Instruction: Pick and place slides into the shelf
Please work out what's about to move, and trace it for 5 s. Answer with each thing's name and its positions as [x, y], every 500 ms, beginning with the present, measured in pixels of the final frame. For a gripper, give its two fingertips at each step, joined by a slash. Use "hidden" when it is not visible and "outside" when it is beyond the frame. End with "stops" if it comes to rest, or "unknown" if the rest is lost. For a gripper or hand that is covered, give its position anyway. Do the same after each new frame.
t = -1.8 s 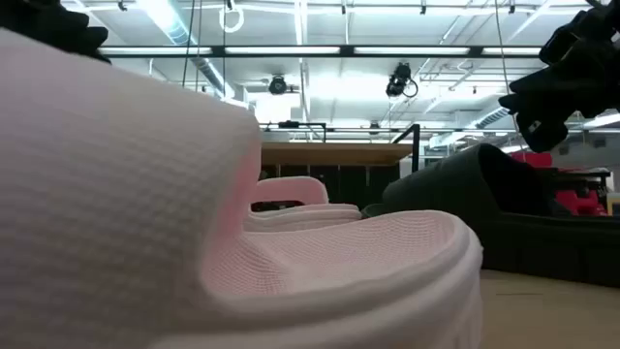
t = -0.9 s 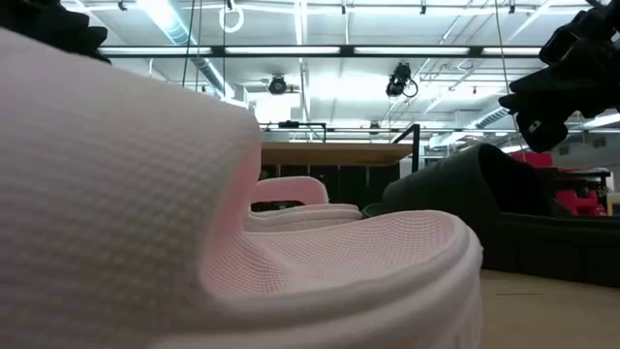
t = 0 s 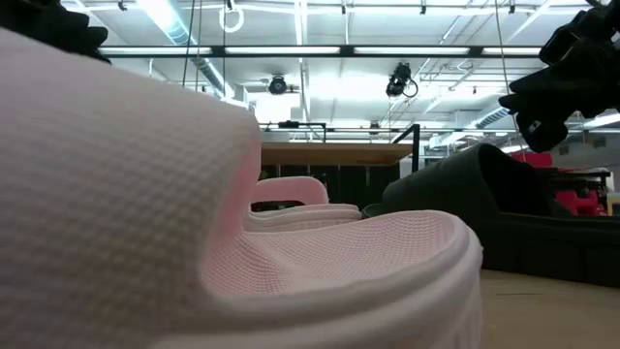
robot's left gripper: [101, 31]/[83, 19] [101, 31]/[84, 19] [100, 31]/[84, 20] [101, 31]/[83, 19] [101, 31]/[83, 19] [93, 25]/[75, 7] [59, 6]/outside outside outside outside [137, 14]/[131, 6]
robot's right gripper: [510, 91]/[500, 104] [510, 91]/[500, 104] [510, 91]/[500, 104] [510, 91]/[500, 104] [510, 91]/[500, 104] [510, 91]/[500, 104] [503, 69]/[493, 82] [503, 70]/[494, 85] [504, 69]/[494, 83] [504, 71]/[493, 84] [491, 81]/[484, 91]

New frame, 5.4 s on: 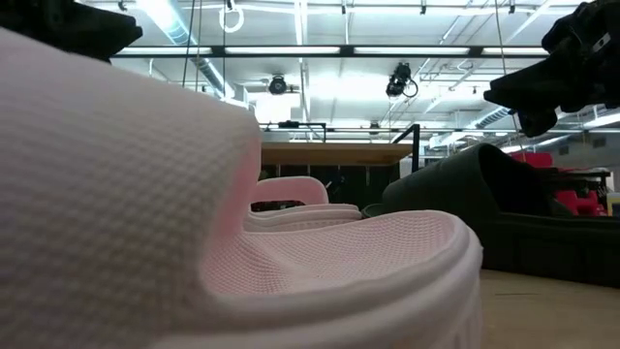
pink slide sandal: [289, 211] [289, 211] [289, 211] [289, 211] [289, 211] [289, 211] [289, 211] [289, 211] [289, 211] [282, 212] [274, 214]
robot's left gripper: [138, 29]/[132, 20] [166, 34]/[160, 21] [215, 45]/[214, 33] [258, 125]/[262, 121] [294, 153]/[304, 153] [293, 156]/[303, 157] [293, 156]/[302, 157] [293, 156]/[303, 156] [293, 159]/[304, 158] [258, 196]/[264, 195] [242, 204]/[246, 206]
robot's right gripper: [490, 87]/[484, 96] [483, 91]/[477, 100] [480, 116]/[474, 124] stops

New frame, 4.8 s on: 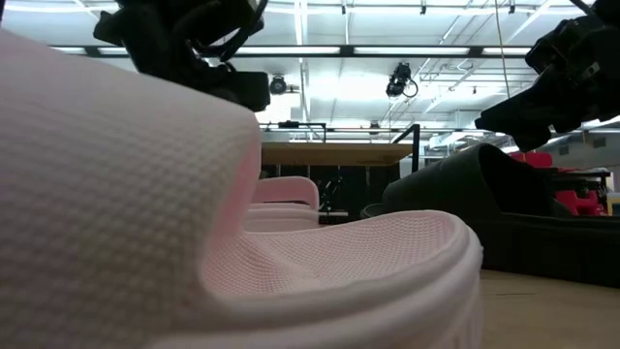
pink slide sandal: [273, 213] [275, 214] [274, 214] [273, 213] [275, 206] [258, 82] [244, 42] [241, 75] [237, 109] hidden hidden
robot's left gripper: [242, 204]/[247, 206] [247, 193]/[249, 191] [292, 149]/[294, 154] [289, 188]/[291, 197] [289, 186]/[290, 187] [283, 80]/[283, 81] [256, 39]/[257, 40] [252, 75]/[252, 76] [249, 106]/[249, 107] [237, 117]/[238, 118] [234, 122]/[234, 122]
robot's right gripper: [481, 115]/[475, 123] [481, 118]/[474, 121] [481, 118]/[474, 121] [481, 118]/[474, 121] [481, 118]/[474, 121] [482, 121]/[475, 123] [483, 123]/[475, 125] stops

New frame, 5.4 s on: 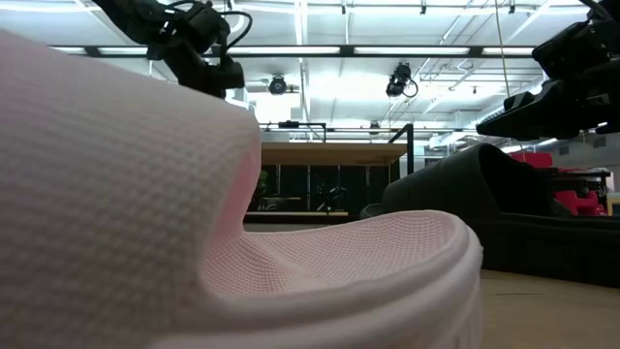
pink slide sandal: [184, 233] [184, 233] [184, 233] [184, 233] [184, 233] [184, 233] [184, 233] [188, 236] [196, 234] [222, 235] [266, 244]
robot's left gripper: [232, 123]/[232, 126] [232, 121]/[234, 126] [235, 110]/[237, 120] [245, 75]/[247, 81] [224, 11]/outside [210, 44]/[155, 21] outside [119, 74]/outside [115, 73]/outside [208, 109]/[133, 108] [267, 131]/[244, 133]

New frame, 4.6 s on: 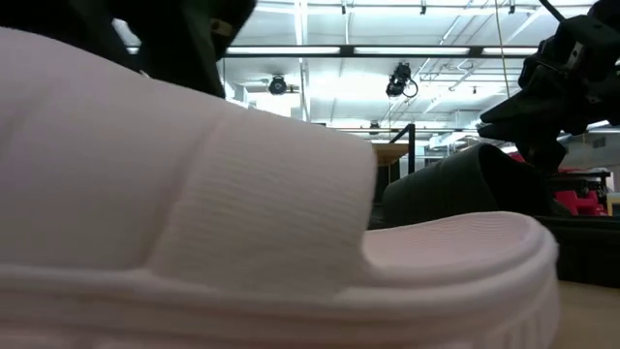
pink slide sandal: [228, 236] [276, 246] [276, 246] [276, 246] [276, 246] [276, 246] [276, 246] [281, 247] [288, 248] [300, 250] [330, 245]
robot's left gripper: [227, 115]/[165, 115] [274, 143]/[258, 145] [296, 86]/[295, 86] [230, 77]/[214, 72] [211, 28]/outside [205, 26]/outside [230, 92]/[239, 36] [225, 102]/[234, 47] [247, 127]/[261, 67] [250, 133]/[257, 95] [323, 96]/[333, 57]

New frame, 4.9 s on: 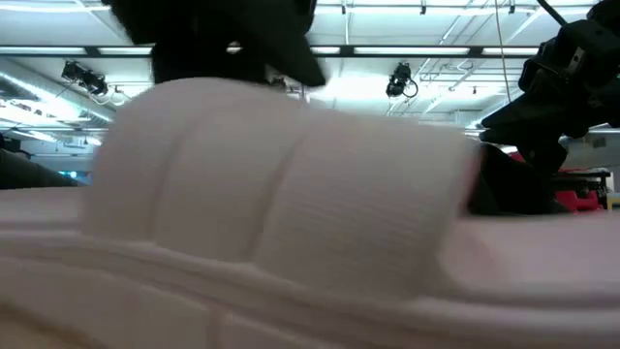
pink slide sandal: [320, 247] [373, 238] [373, 238] [373, 238] [373, 238] [368, 237] [341, 233] [258, 221] [166, 217] [163, 223] [163, 223]
robot's left gripper: [305, 123]/[319, 71] [346, 69]/[347, 60] [338, 101]/[345, 48] [316, 27]/[315, 2] outside outside outside outside outside outside [112, 45]/[106, 37]
robot's right gripper: [482, 123]/[479, 136] [483, 123]/[480, 136] [493, 109]/[488, 125] outside outside outside/[470, 17] outside/[474, 120] [372, 169]/[326, 120] [278, 183]/[265, 156] [319, 127]/[317, 136] [320, 50]/[327, 115]

